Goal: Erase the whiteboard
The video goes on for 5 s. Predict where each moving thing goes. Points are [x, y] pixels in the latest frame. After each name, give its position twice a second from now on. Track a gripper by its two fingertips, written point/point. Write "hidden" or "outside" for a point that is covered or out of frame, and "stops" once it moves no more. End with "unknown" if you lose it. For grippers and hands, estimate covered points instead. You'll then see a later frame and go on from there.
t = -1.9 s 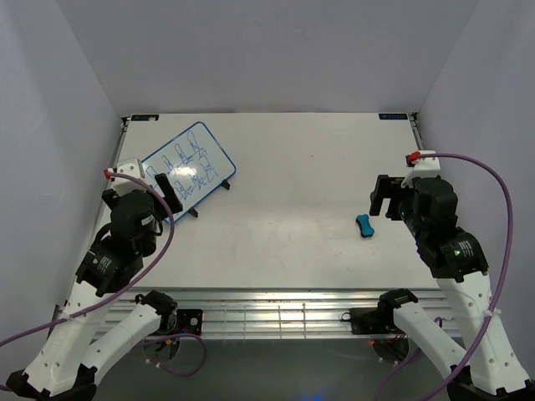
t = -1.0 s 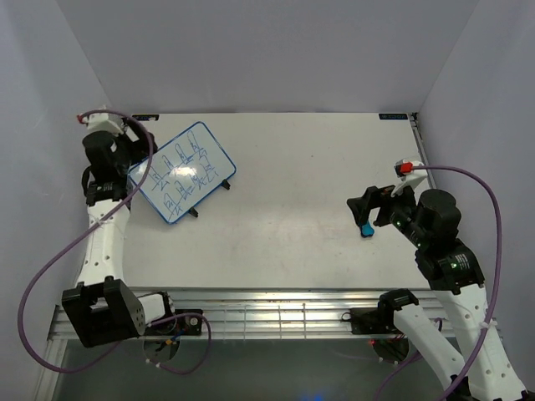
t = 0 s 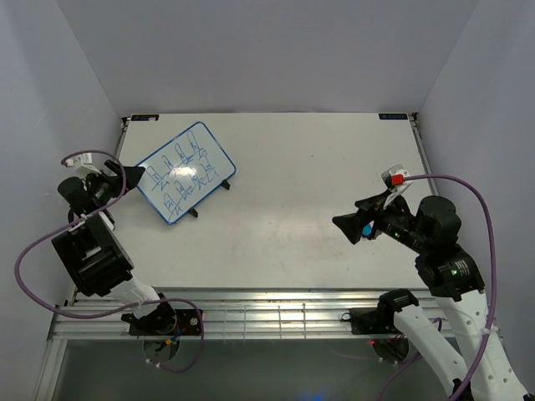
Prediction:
blue-framed whiteboard: [183, 172] [183, 172] [183, 172] [183, 172] [183, 172] [176, 170] [175, 161] [180, 147] [219, 189] [234, 234] [237, 250]
robot's left gripper: [129, 174]/[142, 167] [135, 168]/[141, 165] [139, 169]/[142, 167] [139, 169]/[141, 168] [141, 168]/[141, 168] [136, 158]/[137, 158] [146, 127]/[147, 127] [138, 111]/[139, 111] [197, 142]/[197, 141] [210, 195]/[211, 195] [215, 207]/[215, 206]
robot's right gripper: [333, 217]/[354, 202] [331, 217]/[353, 202] [331, 218]/[352, 202] [330, 218]/[352, 202] [330, 219]/[351, 203] [329, 219]/[351, 203] [329, 218]/[351, 202] [331, 215]/[354, 201] [343, 205]/[369, 204] [344, 222]/[371, 221] [350, 220]/[370, 219]

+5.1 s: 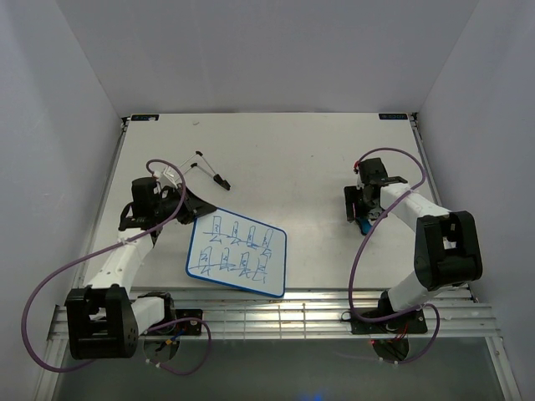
blue bone-shaped eraser: [364, 225] [364, 224] [361, 224] [350, 220] [267, 221] [227, 239] [204, 243] [227, 233] [238, 227] [203, 235] [222, 219]
robot's right gripper: [351, 220]/[371, 219] [355, 221]/[369, 220] [358, 221]/[365, 221] [350, 217]/[356, 216] [266, 218]/[271, 215] [226, 237]/[230, 232] [203, 241]/[207, 236] [230, 228]/[234, 224] [239, 225]/[243, 222] [196, 236]/[200, 231] [220, 218]/[224, 214]

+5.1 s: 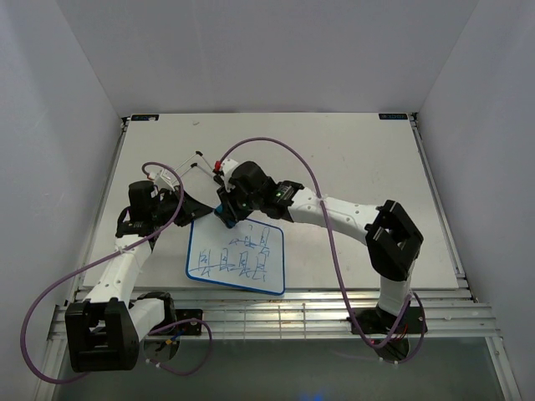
blue bone-shaped eraser: [226, 216] [236, 216] [223, 235] [229, 244] [241, 237] [231, 234] [265, 231] [245, 248] [259, 239] [261, 228] [265, 225]
robot's right gripper: [224, 215]/[228, 211] [233, 214]/[238, 211] [232, 228]/[236, 224] [206, 247]/[210, 243] [256, 235]/[261, 233] [219, 230]/[223, 227] [267, 229]/[271, 227] [243, 247]/[246, 244] [274, 240]/[278, 239] [254, 224]/[258, 222] [270, 222]/[274, 221]

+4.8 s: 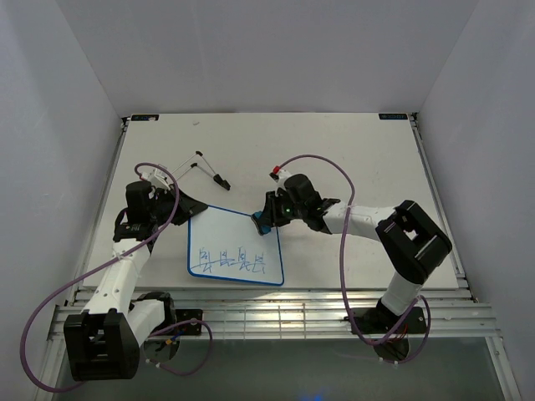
blue bone-shaped eraser: [261, 223] [272, 230] [257, 220] [277, 221] [263, 240] [233, 258] [227, 253] [270, 255] [261, 248] [252, 241] [254, 256]
robot's right gripper: [260, 220]/[264, 219] [270, 228]/[274, 226] [254, 218]/[258, 216] [275, 221]/[279, 219] [265, 234]/[268, 231] [228, 257]/[232, 254] [221, 252]/[225, 248] [272, 254]/[276, 252] [221, 251]/[225, 247] [247, 240]/[252, 238] [245, 257]/[249, 254]

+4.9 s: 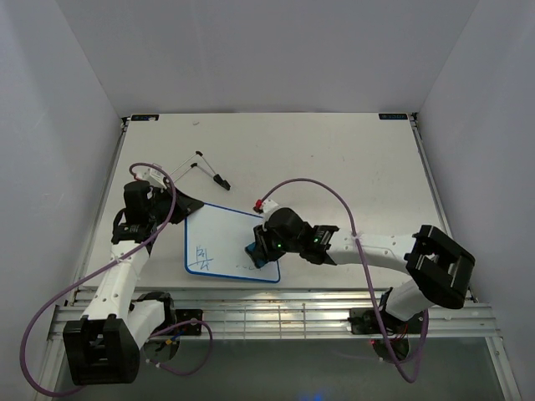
blue bone-shaped eraser: [256, 255] [240, 263] [258, 263] [227, 260] [200, 258] [204, 243] [204, 246] [203, 254] [202, 259] [202, 265] [200, 266]
robot's right gripper: [252, 254]/[256, 252] [227, 264]/[230, 261] [267, 261]/[271, 259] [236, 259]/[240, 255] [199, 258]/[203, 254] [202, 242]/[207, 238] [203, 244]/[207, 239] [202, 258]/[204, 252] [201, 262]/[203, 256] [202, 268]/[203, 262] [200, 269]/[201, 262]

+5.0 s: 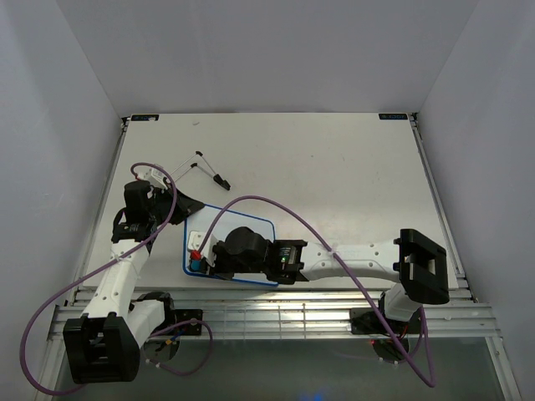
blue-framed whiteboard: [230, 245] [229, 245] [229, 245] [230, 243] [231, 242] [232, 241] [232, 241] [231, 241] [228, 230] [221, 192] [213, 153]
blue bone-shaped eraser: [200, 267] [196, 266] [196, 263] [222, 244] [252, 229] [283, 231] [317, 227] [321, 227] stops
robot's left gripper: [201, 205]/[202, 205] [201, 205]/[202, 205] [201, 205]/[202, 204] [200, 205]/[201, 204] [200, 204]/[201, 204] [200, 204]/[201, 203] [201, 203]/[201, 203] [204, 200]/[205, 200] [207, 188]/[208, 187] [200, 146]/[201, 146] [193, 114]/[194, 114]
robot's right gripper: [200, 269]/[201, 262] [195, 269]/[197, 262] [195, 265]/[197, 258] [219, 240]/[222, 235] [251, 228]/[255, 224] [281, 229]/[285, 226] [316, 224]/[321, 223] [319, 228]/[331, 224] [326, 213]/[339, 209] [327, 212]/[341, 206] [324, 221]/[336, 214]

